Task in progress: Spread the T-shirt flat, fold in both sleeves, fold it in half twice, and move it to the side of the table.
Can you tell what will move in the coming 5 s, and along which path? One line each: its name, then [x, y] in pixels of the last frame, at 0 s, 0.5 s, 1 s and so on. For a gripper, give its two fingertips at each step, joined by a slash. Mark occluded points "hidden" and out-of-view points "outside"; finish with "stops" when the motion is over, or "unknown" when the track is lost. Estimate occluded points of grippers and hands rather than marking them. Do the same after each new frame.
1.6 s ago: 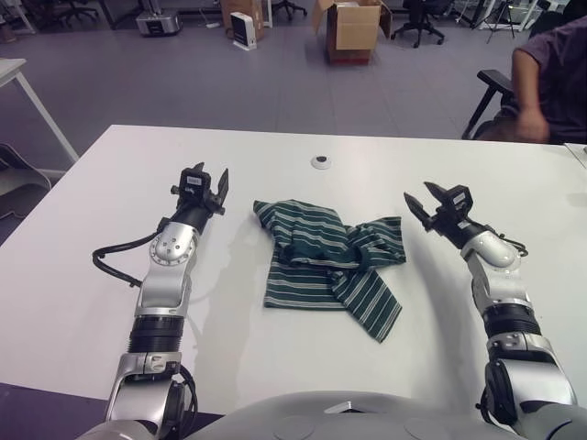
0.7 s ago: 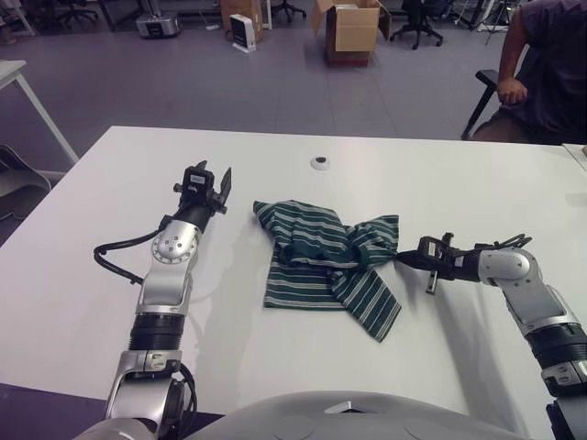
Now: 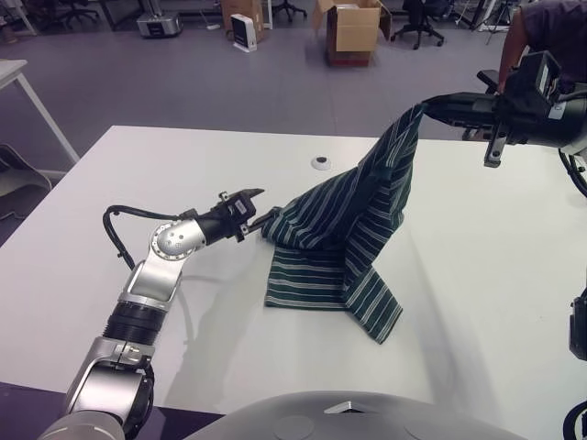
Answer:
green striped T-shirt: [346, 234] [344, 223] [342, 212] [341, 208] [340, 208] [340, 200] [339, 194] [338, 204] [338, 241] [320, 288] [316, 288]
left gripper: [265, 190]/[279, 210] [291, 201]/[304, 220] [317, 212]/[330, 231] [329, 223]/[342, 245] [331, 234]/[345, 262] [318, 230]/[343, 258] [311, 226]/[337, 256] [316, 233]/[339, 262] [311, 232]/[328, 260] [307, 244]/[322, 270] [309, 270]/[323, 298]
right gripper: [421, 109]/[422, 104] [400, 79]/[401, 72] [378, 48]/[379, 41] [371, 35]/[371, 28] [372, 34]/[373, 27] [380, 25]/[381, 17] [384, 16]/[385, 8] [381, 38]/[382, 31] [376, 169]/[377, 164] [333, 248]/[334, 243] [327, 250]/[327, 246]

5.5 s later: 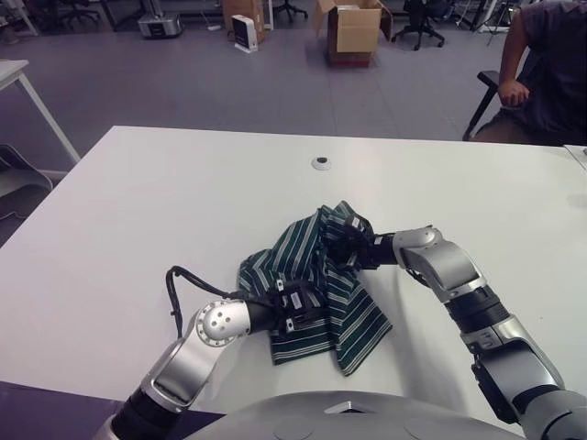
green striped T-shirt: [317, 288] [317, 287] [311, 269] [310, 257] [310, 253] [307, 255] [311, 237] [320, 191] [329, 172] [317, 287] [317, 294]
left gripper: [317, 283]/[329, 312] [325, 287]/[327, 292] [300, 260]/[302, 265] [277, 252]/[281, 267] [283, 263]/[288, 290] [311, 280]/[316, 298] [296, 239]/[298, 243] [259, 147]/[261, 152] outside [256, 175]/[258, 180] [260, 191]/[261, 194]
right gripper: [326, 250]/[327, 246] [325, 250]/[326, 246] [340, 228]/[341, 224] [363, 193]/[364, 189] [375, 168]/[376, 164] [366, 170]/[367, 166] [382, 147]/[384, 142] [417, 99]/[419, 93] outside [421, 168]/[422, 162] [383, 203]/[385, 199]

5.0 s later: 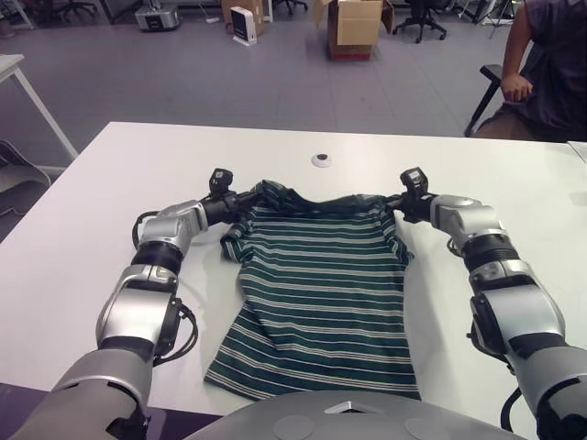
left gripper: [260, 191]/[261, 194] [223, 167]/[239, 174] [232, 264]/[238, 290] [247, 320]/[248, 355] [253, 317]/[254, 353] [243, 251]/[252, 276] [233, 185]/[249, 199] [185, 201]/[206, 203] [211, 230]/[222, 230] [216, 215]/[221, 217] [245, 217]/[250, 220]
right gripper: [383, 203]/[385, 199] [395, 189]/[409, 180] [406, 244]/[415, 230] [412, 253]/[422, 239] [432, 250]/[450, 240] [426, 232]/[446, 225] [421, 214]/[442, 210] [417, 207]/[436, 206] [413, 216]/[431, 215] [409, 219]/[425, 217] [406, 219]/[417, 216]

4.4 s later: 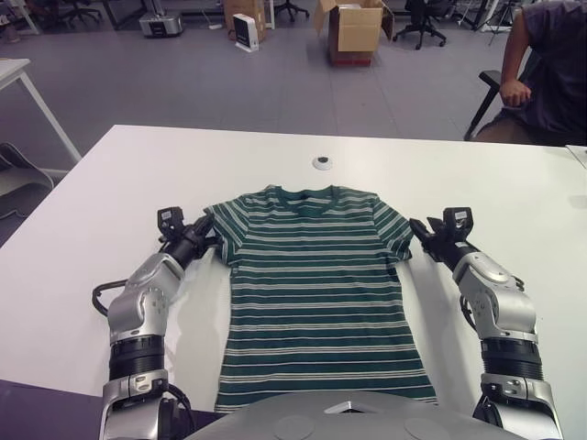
green striped T-shirt: [317, 295] [318, 297] [319, 298] [319, 300] [318, 301] [317, 302] [317, 302] [318, 301] [322, 292] [333, 260] [327, 252]
left gripper: [210, 214]/[215, 216] [239, 217]/[244, 219] [268, 219]/[274, 222] [267, 236]/[274, 255] [246, 263]/[253, 306] [224, 298]/[218, 358] [228, 349]/[208, 401] [242, 367]/[235, 396] [242, 342]/[241, 348] [251, 222]/[251, 228] [247, 205]/[253, 210]
right gripper: [409, 219]/[427, 217] [406, 219]/[418, 216] [404, 218]/[410, 215] [380, 218]/[386, 214] [343, 218]/[350, 212] [357, 265]/[373, 262] [418, 359]/[431, 388] [416, 365]/[422, 376] [431, 338]/[433, 341] [447, 225]/[447, 220] [411, 208]/[417, 203]

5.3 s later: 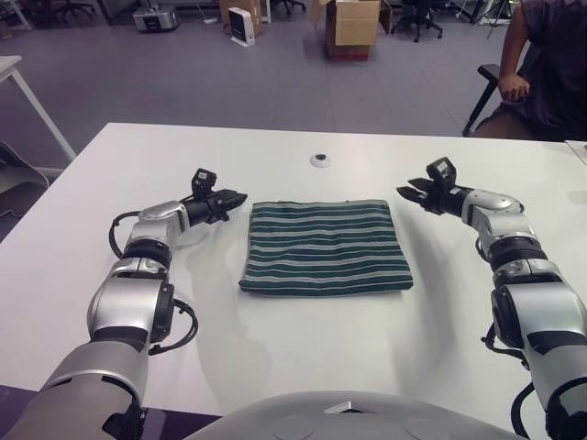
green striped T-shirt: [325, 249] [361, 281] [396, 233] [356, 256] [325, 273] [328, 268] [331, 263] [335, 270] [335, 272] [332, 269] [254, 240]
left gripper: [238, 192]/[248, 195] [188, 170]/[207, 171] [218, 150]/[239, 157] [234, 202]/[247, 220] [249, 247]/[255, 273] [264, 269]/[266, 286] [279, 292]/[278, 298] [284, 274]/[283, 279] [280, 239]/[283, 246] [303, 251]/[307, 266] [245, 246]/[258, 255]
right gripper: [396, 189]/[407, 181] [362, 284]/[364, 268] [396, 218]/[404, 200] [371, 270]/[379, 275] [354, 311]/[361, 334] [365, 312]/[370, 328] [377, 312]/[380, 322] [386, 271]/[387, 271] [382, 227]/[385, 219] [372, 210]/[380, 199] [382, 211]/[393, 201]

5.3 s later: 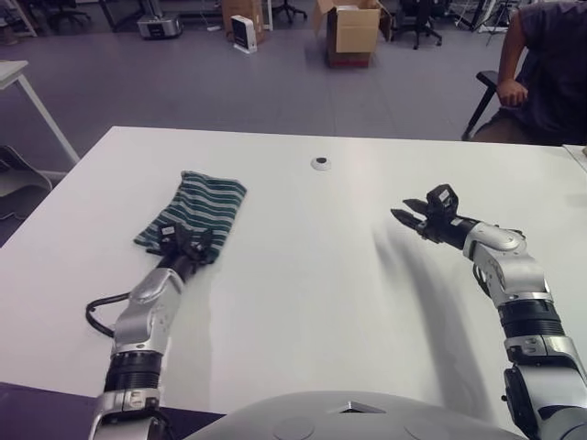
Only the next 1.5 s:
left gripper: [191, 229]/[211, 229] [178, 168]/[203, 170] [176, 165]/[200, 166] [174, 164]/[198, 164]
right gripper: [390, 210]/[402, 201] [443, 187]/[465, 189] [426, 177]/[446, 179] [423, 167]/[440, 168]

